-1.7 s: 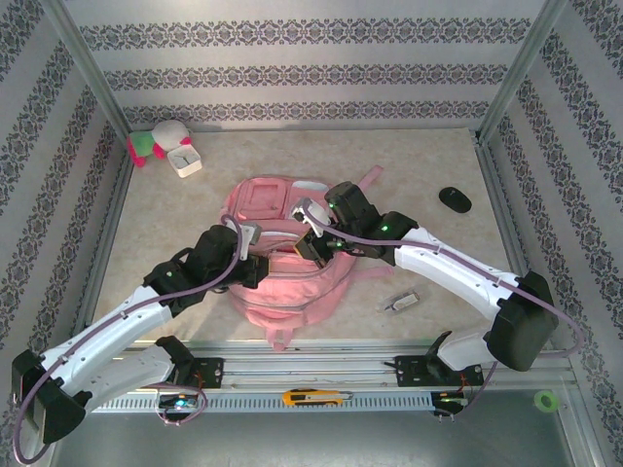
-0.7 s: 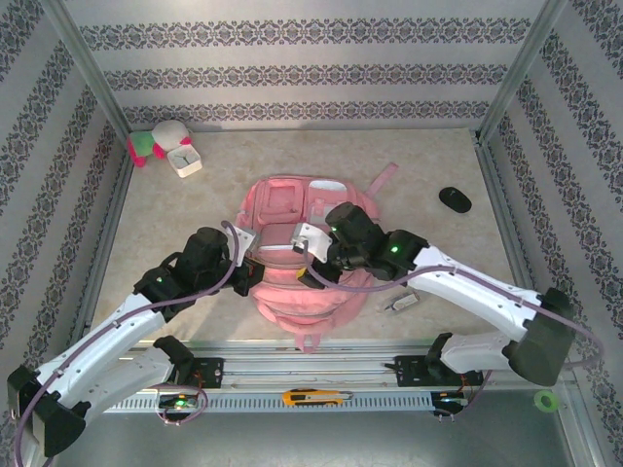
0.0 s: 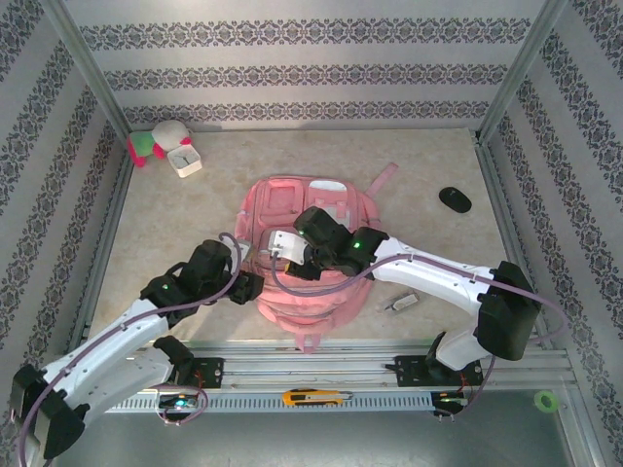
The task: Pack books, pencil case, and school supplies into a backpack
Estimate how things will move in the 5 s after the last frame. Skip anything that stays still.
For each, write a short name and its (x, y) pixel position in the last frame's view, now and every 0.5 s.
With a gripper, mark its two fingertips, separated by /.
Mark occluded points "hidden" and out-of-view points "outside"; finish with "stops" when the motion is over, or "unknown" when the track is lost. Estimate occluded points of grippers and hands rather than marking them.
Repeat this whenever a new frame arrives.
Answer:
pink backpack: (308, 254) (309, 254) (318, 252) (330, 251) (330, 252) (327, 253) (314, 255) (301, 255) (293, 251) stops
robot's left gripper: (251, 275)/(264, 280) (256, 266)/(256, 266) (268, 248)/(268, 248) (262, 220)/(276, 237) (301, 236)/(305, 262) (307, 233)/(308, 235) (288, 231)/(289, 232) (273, 229)/(283, 239) (289, 223)/(290, 224) (285, 217)/(287, 219) (286, 218)/(288, 220)
robot's right gripper: (289, 265)/(291, 253) (297, 257)/(297, 257) (312, 255)/(312, 255) (321, 256)/(321, 256) (318, 259)/(318, 259) (329, 253)/(339, 237) (355, 261)/(369, 263) (328, 237)/(341, 238) (329, 234)/(343, 235) (391, 251)/(409, 259) (399, 290)/(424, 302)

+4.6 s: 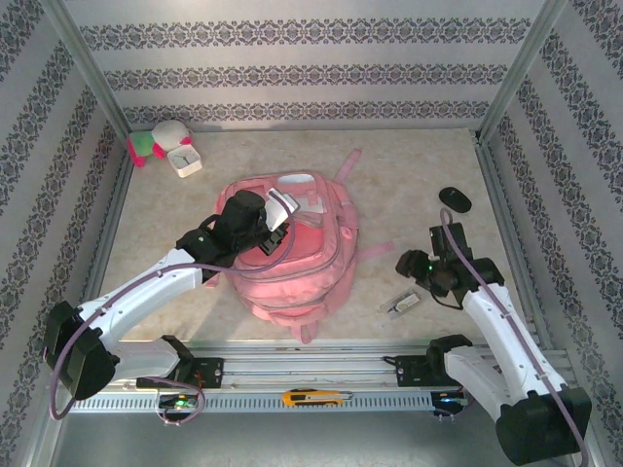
small clear-packaged stationery item: (402, 304) (402, 303) (396, 299) (397, 297) (374, 267) (332, 236) (299, 250) (288, 249) (283, 247) stops
robot's right gripper: (402, 267)/(422, 278) (394, 289)/(418, 301) (387, 287)/(412, 295) (388, 301)/(409, 307) (373, 268)/(386, 268) (311, 265)/(314, 249) (297, 256)/(296, 241) (299, 255)/(301, 233) (310, 257)/(313, 234) (295, 259)/(308, 252) (282, 251)/(292, 256)

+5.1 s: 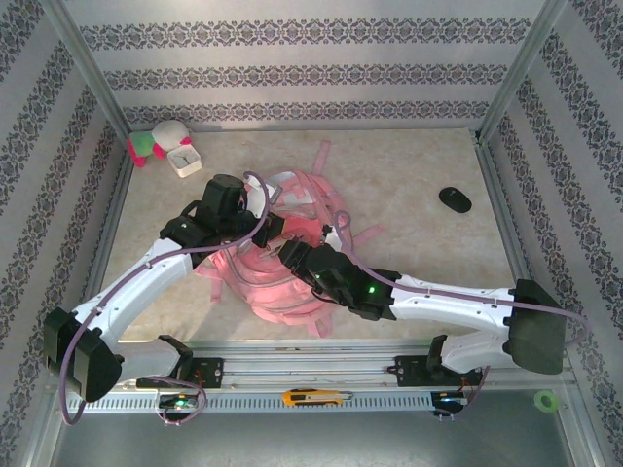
robot's left gripper: (286, 220)/(287, 221) (289, 222)/(290, 223) (289, 221)/(291, 222) (288, 220)/(289, 221) (278, 215)/(294, 231) (243, 250)/(265, 257) (230, 248)/(254, 252) (220, 238)/(244, 238) (219, 238)/(243, 237) (241, 246)/(253, 252) (255, 259)/(259, 278)
robot's right gripper: (283, 248)/(292, 255) (284, 245)/(292, 253) (279, 236)/(283, 241) (292, 246)/(299, 252) (338, 233)/(357, 241) (323, 248)/(340, 251) (323, 250)/(343, 242) (296, 281)/(293, 262) (289, 284)/(283, 270) (298, 261)/(298, 261) (308, 255)/(307, 251)

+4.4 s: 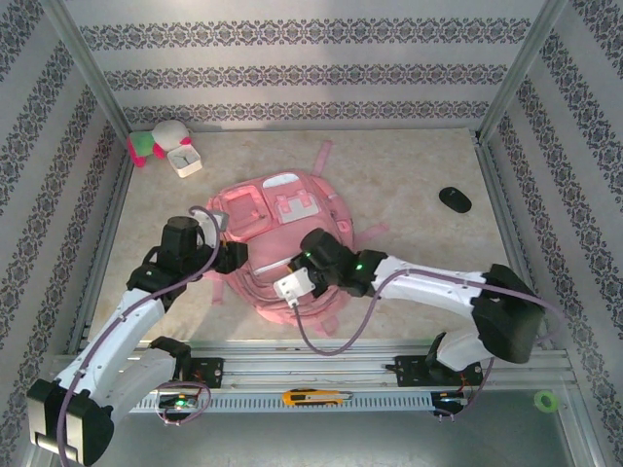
robot's left gripper: (233, 243)/(248, 246) (255, 254)/(259, 273) (263, 272)/(267, 290) (272, 278)/(272, 278) (279, 285)/(279, 285) (295, 292)/(297, 297) (283, 263)/(288, 286) (286, 266)/(282, 288) (289, 275)/(289, 275) (294, 274)/(294, 274) (294, 272)/(294, 272)
robot's right gripper: (292, 271)/(292, 271) (307, 253)/(307, 252) (315, 265)/(318, 241) (347, 269)/(365, 265) (343, 277)/(353, 279) (345, 268)/(354, 271) (356, 248)/(371, 248) (320, 289)/(332, 281) (319, 299)/(331, 290) (299, 297)/(311, 291) (302, 285)/(311, 283)

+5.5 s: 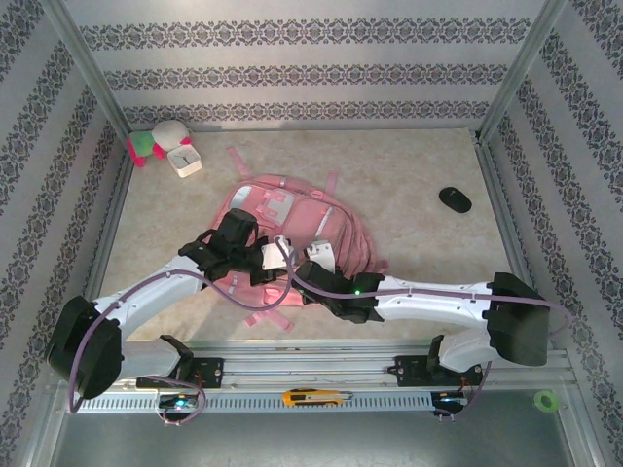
pink backpack: (290, 241) (288, 241) (288, 241) (288, 241) (296, 241) (304, 240) stops
robot's left gripper: (294, 267)/(294, 267) (293, 262)/(293, 262) (281, 247)/(287, 266) (224, 249)/(244, 247) (221, 277)/(235, 270) (230, 238)/(247, 231) (241, 231)/(255, 247) (269, 254)/(269, 279) (300, 260)/(294, 286) (313, 263)/(310, 277) (313, 266)/(313, 267)
robot's right gripper: (310, 274)/(312, 274) (334, 264)/(334, 264) (340, 268)/(340, 268) (340, 273)/(340, 273) (326, 289)/(326, 289) (317, 293)/(317, 293) (315, 292)/(315, 292) (315, 288)/(315, 288) (315, 287)/(315, 287) (318, 285)/(318, 285) (326, 279)/(327, 279)

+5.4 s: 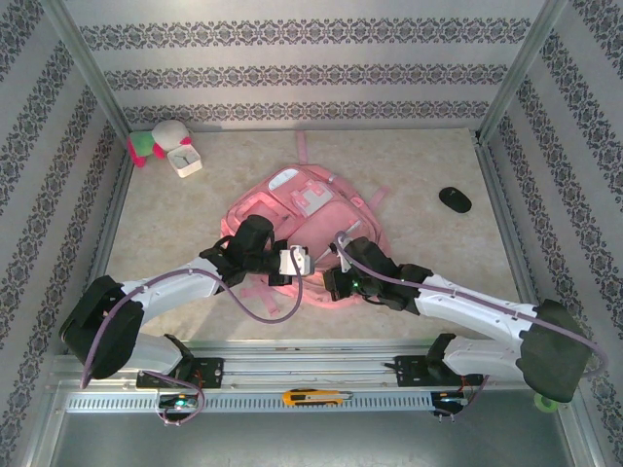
pink backpack: (306, 236) (298, 241) (290, 245) (288, 245) (287, 246) (285, 247) (283, 250) (282, 251) (282, 253) stops
robot's left gripper: (313, 266)/(313, 267) (297, 260)/(297, 261) (262, 256)/(263, 268) (274, 265)/(277, 288) (291, 276)/(291, 279) (264, 267)/(264, 272) (294, 265)/(295, 287) (309, 264)/(310, 274) (294, 267)/(294, 268) (286, 279)/(286, 280) (284, 278)/(284, 279)
robot's right gripper: (326, 278)/(326, 278) (343, 263)/(343, 263) (311, 283)/(311, 283) (306, 285)/(306, 285) (308, 284)/(308, 284) (326, 273)/(326, 273) (322, 280)/(322, 280) (321, 280)/(321, 280) (330, 260)/(330, 260) (331, 255)/(331, 255) (325, 274)/(331, 261)

